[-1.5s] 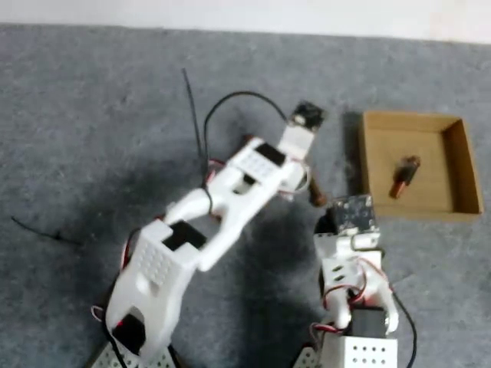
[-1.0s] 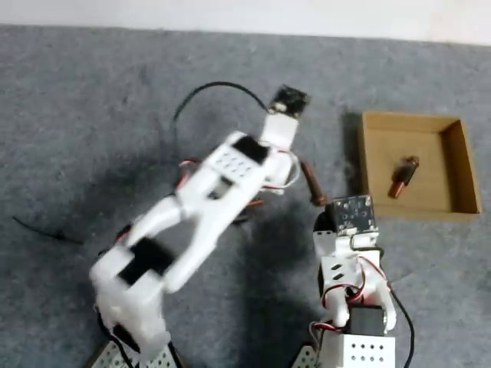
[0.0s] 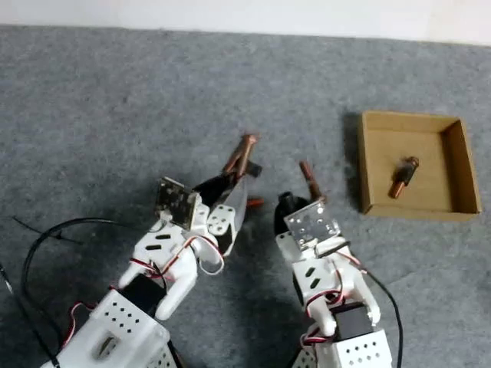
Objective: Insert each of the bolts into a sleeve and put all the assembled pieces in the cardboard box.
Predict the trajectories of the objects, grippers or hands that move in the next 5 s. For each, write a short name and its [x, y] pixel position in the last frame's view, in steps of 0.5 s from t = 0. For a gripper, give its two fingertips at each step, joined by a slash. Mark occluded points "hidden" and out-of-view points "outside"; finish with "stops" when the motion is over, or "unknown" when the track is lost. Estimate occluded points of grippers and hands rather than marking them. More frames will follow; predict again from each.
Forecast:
slim copper bolt: [243, 161] [206, 184] [168, 208] [169, 209] [169, 209] [167, 203] [173, 185] [210, 184] [219, 186] [219, 186] [220, 192]
slim black sleeve: [288, 202] [292, 202] [297, 202] [297, 202] [297, 202] [291, 203] [265, 210] [253, 212] [250, 212] [246, 218] [243, 220]
left gripper: [234, 173]/[245, 176] [199, 184]/[209, 186] [163, 195]/[173, 195] [163, 198]/[198, 198] [163, 198]/[192, 199] [162, 191]/[172, 191] [168, 177]/[180, 177] [203, 174]/[214, 173] [210, 174]/[221, 171] [210, 174]/[220, 171] [210, 181]/[221, 178]
right gripper: [282, 202]/[294, 199] [286, 202]/[298, 198] [291, 202]/[303, 198] [291, 202]/[303, 198] [291, 202]/[303, 198] [285, 204]/[297, 199] [258, 211]/[271, 205] [246, 210]/[258, 205] [243, 210]/[255, 205] [238, 217]/[250, 209] [235, 220]/[248, 211]

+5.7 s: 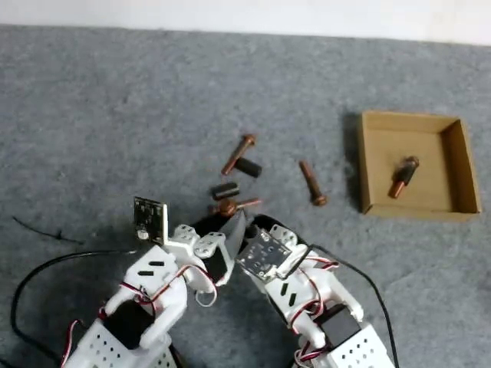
slim copper bolt: [240, 220] [257, 215] [292, 206] [380, 182] [394, 176] hidden hidden hidden [373, 169] stops
slim black sleeve: [250, 231] [261, 218] [291, 203] [380, 180] [394, 175] hidden hidden hidden [373, 163] stops
preassembled bolt with sleeve: [404, 177] [404, 177] [404, 177] [404, 177] [404, 177] hidden hidden [424, 192] stops
left gripper: [229, 212]/[242, 210] [199, 200]/[226, 187] [174, 190]/[212, 167] [168, 188]/[205, 164] [168, 188]/[206, 165] [168, 189]/[206, 166] [162, 187]/[200, 163] [150, 183]/[185, 156] [147, 182]/[180, 153] stops
right gripper: [245, 226]/[257, 216] [252, 214]/[266, 206] [280, 199]/[295, 194] [371, 174]/[387, 180] [391, 168]/[406, 172] [404, 161]/[421, 166] [364, 160]/[394, 167] [300, 166]/[328, 163] [236, 179]/[261, 163] [235, 174]/[256, 161] [242, 171]/[255, 163]

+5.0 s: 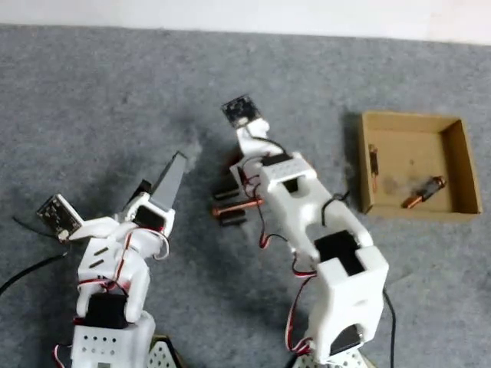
copper bolt: [239, 154] [239, 154] [239, 154] [237, 156] [234, 160] [230, 165] [225, 164] [218, 157] [216, 157] [214, 159] [228, 170]
black sleeve: hidden [265, 172] [287, 191] [306, 197] [307, 195] [308, 193] [309, 192] [307, 192] [299, 194] [290, 195] [270, 202]
left gripper: [147, 182]/[180, 153] [146, 182]/[184, 157] [171, 183]/[220, 176] [212, 181]/[263, 194] [220, 168]/[257, 177] [228, 155]/[252, 161] [230, 145]/[244, 149] [221, 139]/[232, 142] [215, 143]/[226, 145] [209, 150]/[221, 149] [217, 161]/[230, 159]
right gripper: [242, 171]/[255, 163] [259, 176]/[271, 170] [280, 195]/[294, 191] [298, 200]/[313, 196] [299, 197]/[314, 193] [300, 194]/[316, 190] [300, 193]/[316, 189] [299, 193]/[316, 189] [291, 195]/[307, 190] [281, 197]/[297, 191] [262, 206]/[277, 196]

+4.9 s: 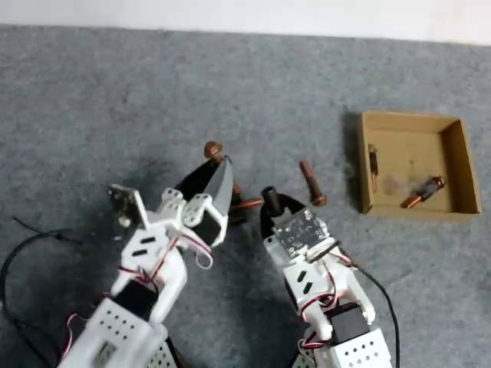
copper bolt: [224, 169] [242, 176] [236, 171] [231, 169] [226, 167] [220, 165] [215, 165] [210, 165] [204, 161] [202, 162] [216, 173]
black sleeve: [272, 201] [261, 205] [254, 200] [250, 199] [245, 198] [241, 197] [241, 196] [242, 196] [242, 195] [245, 194] [246, 193]
left gripper: [214, 159]/[226, 157] [230, 169]/[245, 166] [222, 164]/[238, 162] [217, 163]/[232, 160] [212, 163]/[227, 158] [206, 162]/[222, 156] [202, 161]/[216, 155] [197, 161]/[210, 154] [191, 158]/[203, 151] [188, 159]/[202, 152] [203, 166]/[216, 162]
right gripper: [265, 205]/[279, 195] [252, 210]/[268, 199] [245, 206]/[261, 192] [241, 206]/[257, 191] [237, 206]/[253, 190] [232, 205]/[249, 189] [233, 205]/[249, 188] [233, 205]/[249, 187] [234, 205]/[250, 187] [237, 204]/[253, 185] [238, 203]/[253, 185]

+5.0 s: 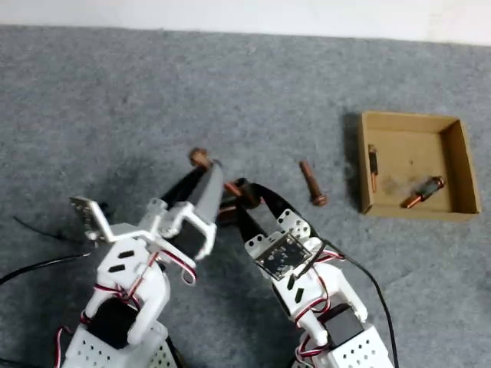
copper bolt: [216, 173] [208, 168] [213, 167] [213, 169] [213, 171] [213, 172] [213, 173] [232, 183] [233, 189] [258, 185] [309, 174]
black sleeve: [246, 193] [245, 193] [246, 194] [247, 195] [247, 197] [248, 198] [248, 198] [242, 198] [242, 202] [260, 187] [309, 173]
left gripper: [203, 166]/[216, 162] [195, 161]/[207, 156] [199, 159]/[212, 155] [199, 162]/[212, 157] [199, 164]/[212, 158] [199, 165]/[212, 160] [199, 166]/[212, 160] [219, 177]/[232, 173] [220, 182]/[234, 178] [189, 174]/[222, 164] [171, 169]/[199, 157]
right gripper: [238, 203]/[253, 185] [237, 203]/[252, 185] [238, 204]/[252, 185] [238, 205]/[253, 186] [238, 206]/[253, 187] [238, 208]/[255, 190] [239, 208]/[255, 189] [232, 210]/[251, 189] [234, 213]/[253, 191] [249, 191]/[267, 177] [299, 172]/[319, 166]

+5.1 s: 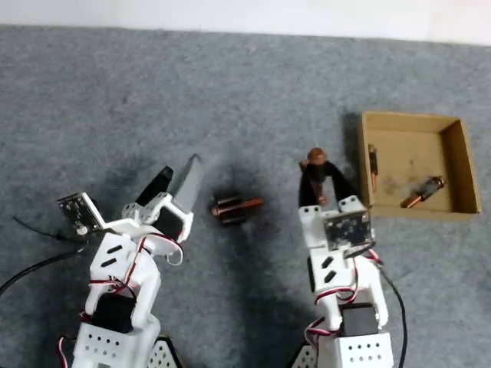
copper bolt: [317, 173] [364, 169] [393, 165] hidden hidden [407, 178] stops
black sleeve: [317, 171] hidden hidden hidden hidden [407, 173] stops
black sleeve: [227, 198] [227, 198] [227, 198] [227, 198] [227, 198] [227, 198] hidden hidden hidden hidden [266, 219]
copper bolt: [236, 206] [236, 206] [236, 206] [236, 206] [236, 206] [236, 206] hidden [234, 212] [234, 217] stops
left gripper: [169, 168]/[196, 156] [160, 168]/[164, 168] [159, 170]/[163, 169] [158, 170]/[162, 169] [143, 168]/[148, 168] [118, 165]/[123, 165] [110, 166]/[114, 165] stops
right gripper: [307, 169]/[328, 164] [356, 165]/[375, 165] [387, 165]/[405, 167] [387, 163]/[414, 168] [327, 184]/[350, 181] [231, 219]/[249, 204] [214, 209]/[232, 192] [218, 209]/[233, 193] [223, 210]/[234, 198] [240, 216]/[251, 205] [257, 222]/[269, 212]

